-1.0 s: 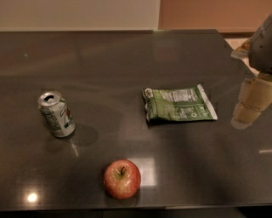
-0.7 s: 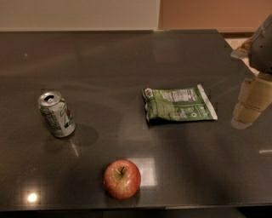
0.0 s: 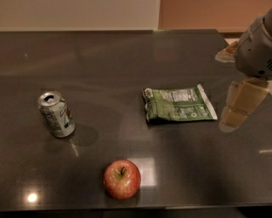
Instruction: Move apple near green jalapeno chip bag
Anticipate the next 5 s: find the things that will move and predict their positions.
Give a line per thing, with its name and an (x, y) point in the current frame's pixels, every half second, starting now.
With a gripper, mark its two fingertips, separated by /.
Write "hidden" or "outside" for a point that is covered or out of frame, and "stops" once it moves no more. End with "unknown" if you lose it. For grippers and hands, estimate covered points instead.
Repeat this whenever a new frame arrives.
red apple: (122, 179) (122, 179) (122, 179) (122, 179) (122, 179) (123, 181) (124, 184) (142, 166) (160, 147) (175, 140) (184, 135)
robot gripper: (217, 58)/(225, 129) (188, 69)/(202, 143) (156, 86)/(179, 166) (133, 113)/(165, 196) (116, 134)/(156, 216) (109, 148)/(144, 215) (112, 165)/(129, 207) (132, 147)/(144, 186) (151, 129)/(160, 165) (168, 124)/(174, 157) (177, 120)/(181, 151)

